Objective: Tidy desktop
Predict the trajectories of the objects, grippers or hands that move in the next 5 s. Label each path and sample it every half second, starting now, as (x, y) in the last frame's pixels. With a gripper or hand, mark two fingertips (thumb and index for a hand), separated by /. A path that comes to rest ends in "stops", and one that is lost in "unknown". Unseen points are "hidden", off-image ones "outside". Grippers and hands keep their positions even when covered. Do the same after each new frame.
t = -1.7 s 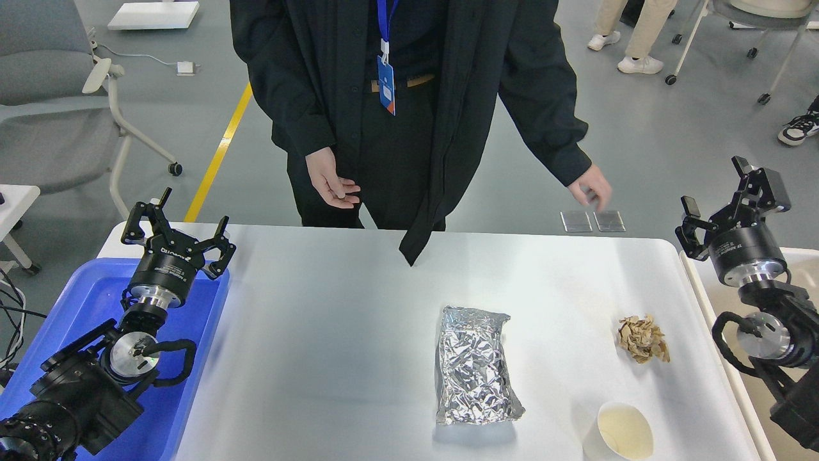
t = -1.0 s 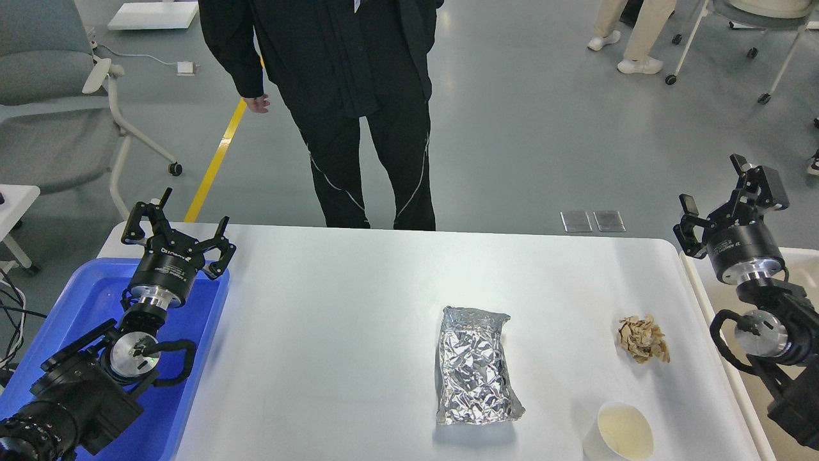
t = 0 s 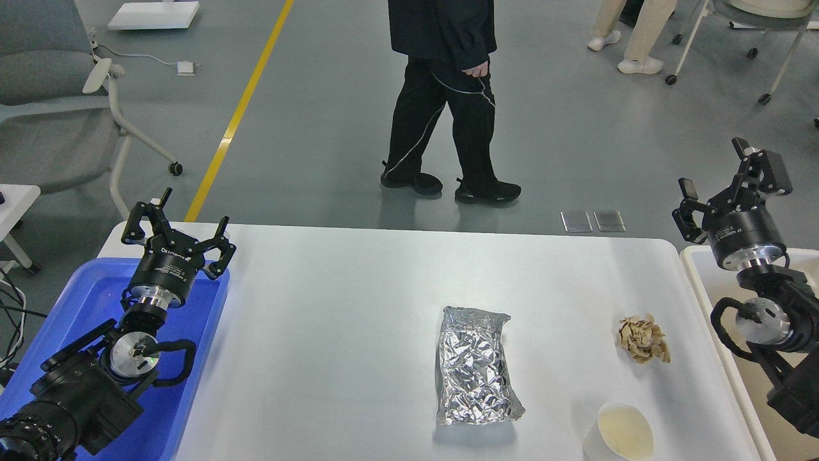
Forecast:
white paper cup: (619, 435) (619, 435) (619, 435) (619, 435) (619, 435) (619, 435) (620, 435) (620, 434) (624, 413) (632, 341) (641, 270)
human hand on the left: (488, 69)/(480, 76) outside outside (691, 46)/(682, 53) (736, 38)/(728, 46) outside outside outside outside outside outside
robot's right gripper: (750, 138)/(697, 173) (748, 107)/(702, 149) (668, 113)/(672, 154) (620, 214)/(655, 222) (617, 338)/(651, 321) (623, 400)/(655, 380) (613, 416)/(644, 396) (611, 418)/(620, 412) (616, 404)/(616, 404) (622, 371)/(622, 371) (638, 278)/(638, 278)

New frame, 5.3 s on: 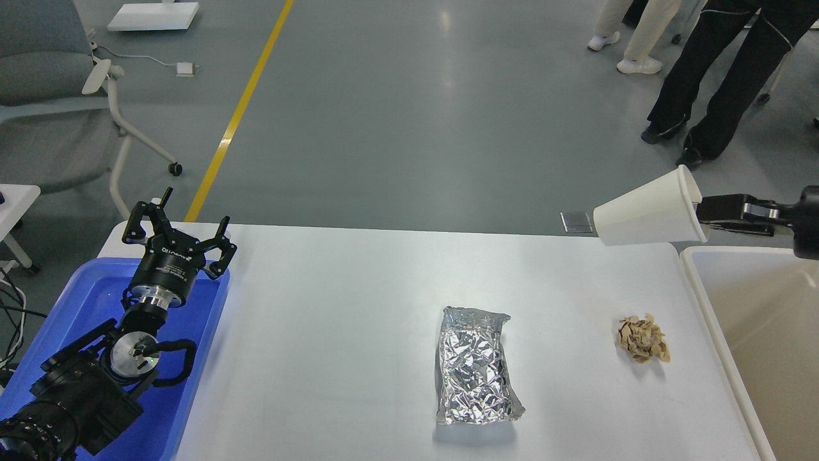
white paper cup: (651, 209) (748, 175) (802, 156) hidden (818, 312) (795, 338) (765, 373) hidden hidden hidden hidden
robot's right gripper: (655, 204)/(655, 204) (784, 125)/(784, 125) outside outside outside outside (800, 317)/outside outside outside outside/(805, 83) (784, 163)/(724, 198)

